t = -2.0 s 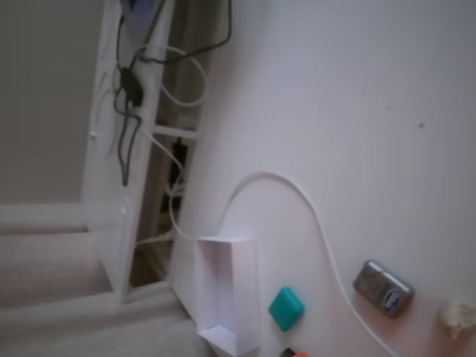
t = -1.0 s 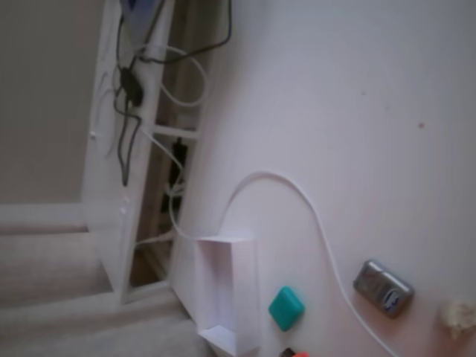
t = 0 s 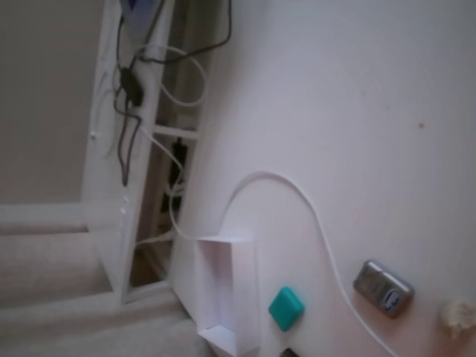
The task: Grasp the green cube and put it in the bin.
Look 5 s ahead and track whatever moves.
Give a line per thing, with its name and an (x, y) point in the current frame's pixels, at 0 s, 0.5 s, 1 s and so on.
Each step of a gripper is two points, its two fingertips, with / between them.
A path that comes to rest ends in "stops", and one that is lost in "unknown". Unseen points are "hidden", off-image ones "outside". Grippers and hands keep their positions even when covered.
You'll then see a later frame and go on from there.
orange gripper: outside (289, 353)/(295, 352) outside outside (207, 340)/(213, 341) (220, 326)/(235, 336) (240, 304)/(272, 329) (261, 281)/(309, 322) (268, 286)/(313, 327) (265, 286)/(307, 321) (271, 288)/(305, 319)

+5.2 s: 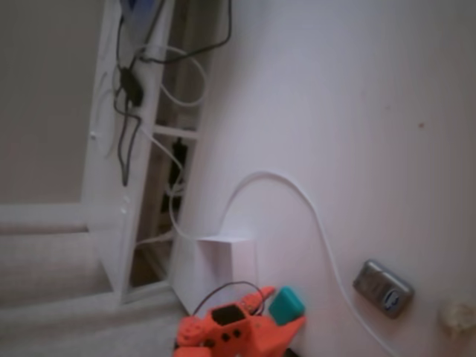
green cube: (286, 309) (286, 306) (247, 305) (195, 294) (198, 276) (219, 268) (223, 267) stops
orange gripper: (274, 289)/(304, 318) (277, 292)/(301, 316) (238, 291)/(263, 311) (184, 287)/(212, 293) (153, 290)/(194, 286) (167, 313)/(206, 309) (206, 342)/(234, 340) (260, 340)/(291, 342) (290, 337)/(309, 338) (304, 339)/(309, 338) (304, 339)/(309, 338)

